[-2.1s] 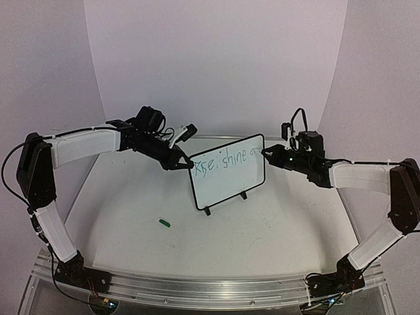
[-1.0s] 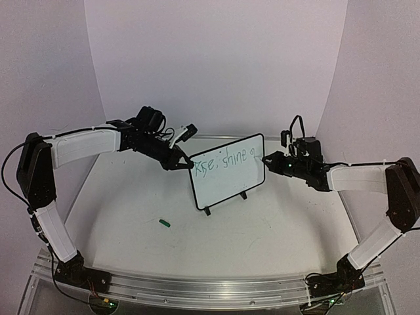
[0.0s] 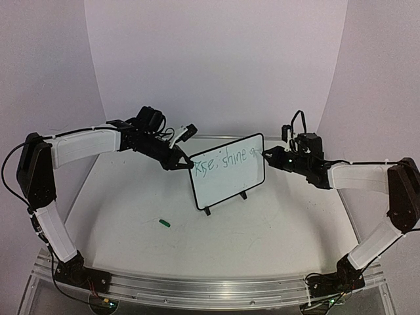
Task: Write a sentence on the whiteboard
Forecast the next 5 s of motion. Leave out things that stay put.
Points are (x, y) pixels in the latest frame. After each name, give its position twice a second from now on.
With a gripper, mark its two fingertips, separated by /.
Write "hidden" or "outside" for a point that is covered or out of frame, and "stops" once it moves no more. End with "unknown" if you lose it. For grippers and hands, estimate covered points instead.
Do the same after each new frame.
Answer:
white marker: (270, 156) (271, 155) (272, 155) (274, 161) (277, 164) (276, 161) (275, 160) (291, 150) (297, 154) stops
left gripper: (193, 167)/(194, 163) (193, 167)/(194, 163) (193, 167)/(194, 163) (194, 167)/(194, 163) (194, 167)/(194, 163) (194, 167)/(194, 163) (194, 167)/(194, 163) (194, 167)/(195, 164) (194, 178)/(195, 174) (193, 182)/(192, 176) (181, 164)/(181, 161)
right gripper: (262, 154)/(263, 152) (263, 154)/(265, 151) (264, 154)/(265, 151) (265, 159)/(266, 157) (268, 162)/(269, 159) (267, 159)/(269, 157) (267, 158)/(268, 156) (282, 147)/(284, 145) (289, 150)/(291, 147) (292, 151)/(294, 149) (288, 152)/(290, 150)

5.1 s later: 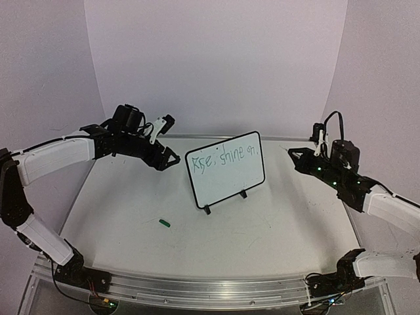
white marker: (296, 155) (288, 168) (280, 181) (274, 191) (273, 192) (272, 192) (268, 194) (248, 205) (237, 213) (233, 215) (231, 216)
green marker cap: (165, 223) hidden hidden hidden hidden hidden (184, 241) (198, 231) (206, 229) stops
left gripper: (179, 161)/(180, 158) (179, 184)/(180, 181) (180, 206)/(180, 203) (180, 227)/(181, 224) (181, 239)/(182, 236) (181, 243)/(183, 239) (181, 243)/(185, 237) (196, 237)/(197, 232) (202, 235)/(203, 231) stops
right gripper: (287, 152)/(289, 150) (279, 165)/(281, 163) (271, 178)/(272, 176) (264, 189)/(265, 187) (263, 190)/(264, 187) (263, 190)/(264, 188) (258, 193)/(259, 190) (244, 204)/(244, 202) (235, 214)/(234, 210) (232, 216)/(231, 213) (230, 217)/(229, 213)

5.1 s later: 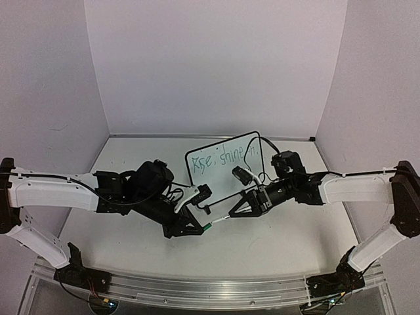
white marker: (230, 216) (228, 218) (225, 221) (226, 226) (227, 226) (224, 229) (218, 228) (215, 218) (216, 215) (216, 216) (213, 221)
green marker cap: (205, 227) (206, 228) (206, 231) (209, 235) (210, 236) (207, 240) (200, 240) (199, 226) (198, 223) (199, 224) (196, 229)
left gripper: (202, 234)/(203, 230) (202, 234)/(203, 230) (203, 237)/(204, 233) (205, 240)/(206, 236) (206, 241)/(207, 237) (216, 228)/(217, 224) (221, 215)/(219, 205) (201, 231)/(195, 210) (200, 235)/(193, 219) (201, 232)/(198, 226) (199, 237)/(196, 230)
right gripper: (230, 217)/(228, 213) (227, 219)/(226, 216) (223, 223)/(222, 220) (222, 228)/(221, 225) (222, 229)/(221, 226) (220, 233)/(218, 229) (215, 232)/(213, 229) (212, 221)/(211, 217) (212, 217)/(211, 214) (212, 219)/(211, 216) (209, 223)/(208, 220)

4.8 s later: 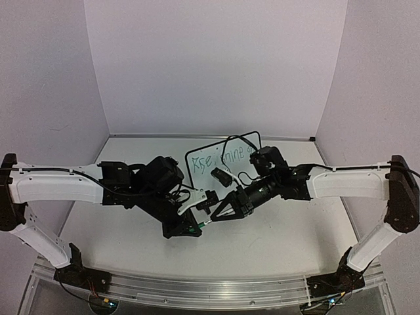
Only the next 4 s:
white marker: (215, 219) (211, 223) (207, 227) (211, 222) (217, 215) (222, 226) (223, 236) stops
green marker cap: (198, 226) (194, 231) (191, 236) (195, 230) (201, 221) (205, 229) (207, 236) stops
left gripper: (201, 234)/(198, 228) (197, 240)/(194, 233) (193, 245)/(191, 237) (190, 235)/(185, 224) (188, 219)/(179, 205) (173, 199)/(167, 190) (145, 169)/(142, 164) (108, 143)/(108, 133) (100, 154)/(98, 139)
right gripper: (211, 220)/(210, 217) (207, 225)/(206, 222) (203, 230)/(202, 227) (207, 225)/(206, 222) (213, 217)/(212, 214) (219, 217)/(219, 214) (249, 195)/(248, 192) (306, 167)/(301, 157) (318, 173)/(314, 157)

